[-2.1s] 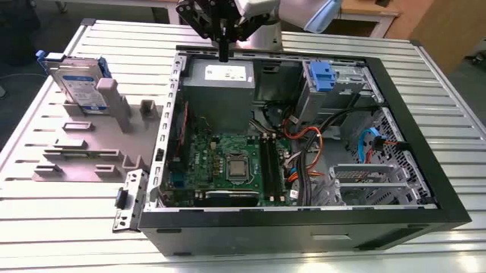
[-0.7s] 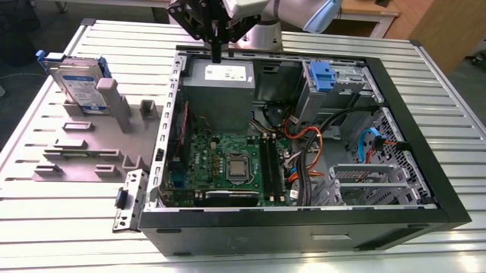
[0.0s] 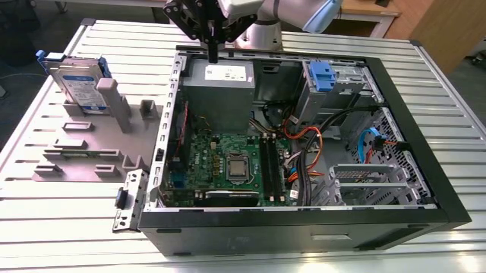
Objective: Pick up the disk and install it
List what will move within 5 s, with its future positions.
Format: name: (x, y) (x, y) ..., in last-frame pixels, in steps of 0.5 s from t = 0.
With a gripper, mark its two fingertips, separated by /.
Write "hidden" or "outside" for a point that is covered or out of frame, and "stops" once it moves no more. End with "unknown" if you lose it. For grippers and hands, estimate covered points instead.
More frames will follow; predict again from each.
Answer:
gripper: (215, 60)/(215, 60) (215, 60)/(214, 60) (214, 60)/(213, 60) (208, 60)/(208, 60) (205, 59)/(205, 59) (205, 59)/(204, 59) (203, 59)/(203, 59) (202, 59)/(201, 59) (200, 59)/(200, 59) stops

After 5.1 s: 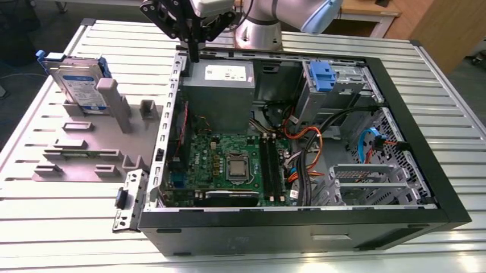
gripper: (197, 59)/(197, 59) (197, 59)/(196, 59) (195, 59)/(195, 59) (194, 59)/(193, 59) (192, 59)/(192, 59) (191, 59)/(190, 59) (190, 59)/(189, 59) stops

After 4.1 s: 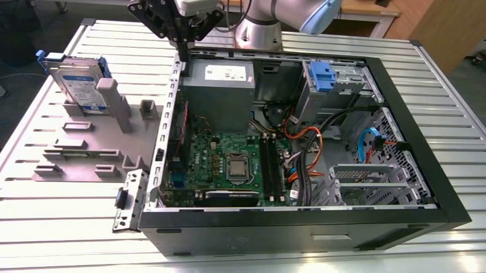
gripper: (187, 59)/(187, 59) (186, 59)/(186, 59) (186, 59)/(185, 59) (182, 58)/(182, 58) (181, 58)/(181, 58) (181, 58)/(180, 58) (179, 58)/(179, 58) (179, 58)/(179, 58) (176, 58)/(176, 58) (174, 58)/(174, 58) (170, 59)/(170, 59)

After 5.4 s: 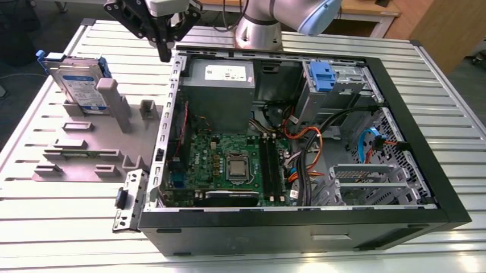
gripper: (169, 59)/(169, 59) (168, 59)/(168, 59) (168, 59)/(168, 59) (166, 59)/(166, 59) (157, 56)/(157, 56) (144, 54)/(144, 54) (131, 54)/(131, 54) (118, 53)/(118, 53) (107, 53)/(107, 53) (94, 54)/(93, 54) (85, 55)/(85, 55)

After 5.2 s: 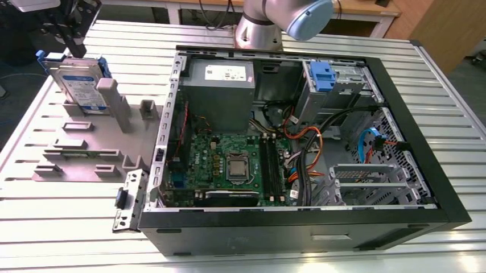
gripper: (84, 55)/(83, 55) (81, 55)/(80, 55) (75, 54)/(75, 54) (67, 53)/(67, 53) (58, 53)/(58, 53) (51, 53)/(51, 53) stops

